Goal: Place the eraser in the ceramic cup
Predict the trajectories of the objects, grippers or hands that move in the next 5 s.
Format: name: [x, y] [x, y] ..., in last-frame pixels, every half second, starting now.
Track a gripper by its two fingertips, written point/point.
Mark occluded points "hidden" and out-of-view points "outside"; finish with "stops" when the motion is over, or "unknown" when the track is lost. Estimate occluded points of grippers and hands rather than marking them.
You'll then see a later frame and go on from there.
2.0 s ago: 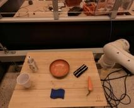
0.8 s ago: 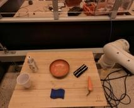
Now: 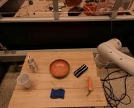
robot's right gripper: [99, 76]/[94, 61] [96, 75]/[92, 61] [94, 74]/[90, 61] [92, 74]/[88, 61] [89, 75]/[85, 62] [88, 75]/[84, 62] [86, 75]/[82, 63] [84, 75]/[80, 63] [83, 75]/[79, 64] [82, 76]/[78, 65] [82, 77]/[77, 66]

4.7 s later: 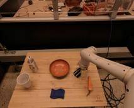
black and white striped eraser: [81, 71] [81, 71] [81, 71] [81, 71] [81, 72] [82, 73] [82, 70] [81, 67] [80, 65] [79, 63] [77, 62]
robot's right gripper: [82, 77]/[78, 65] [82, 77]/[77, 66] [82, 78]/[77, 67] [82, 78]/[77, 68] [80, 74]/[79, 71] [80, 72]/[80, 71] [80, 70]/[80, 69] [79, 67]/[78, 66] [78, 66]/[77, 65] [76, 64]/[76, 63] [74, 62]/[73, 61]

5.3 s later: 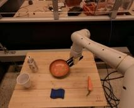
black and white striped eraser: [75, 61] [69, 59] [64, 58] [61, 58] [57, 58] [51, 58] [48, 59] [44, 61] [41, 62] [37, 63] [36, 64]
robot's right gripper: [72, 61]/[72, 60] [68, 60]/[67, 59] [63, 59]/[62, 58] [59, 59]/[59, 58] [55, 59]/[55, 58] [50, 60]/[49, 59] [46, 61]/[45, 61] [43, 63]/[42, 62] [40, 64]/[39, 63] [36, 65]/[35, 64] [34, 66]/[34, 65]

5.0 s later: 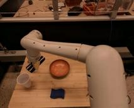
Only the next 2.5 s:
black and white striped eraser: [36, 64] [34, 66] [32, 67] [30, 67] [28, 68] [27, 68]
robot's right gripper: [34, 66]/[34, 65] [33, 67]/[32, 67] [31, 68]/[30, 67] [29, 69]/[28, 69] [27, 70]/[26, 70] [25, 71]/[24, 70]

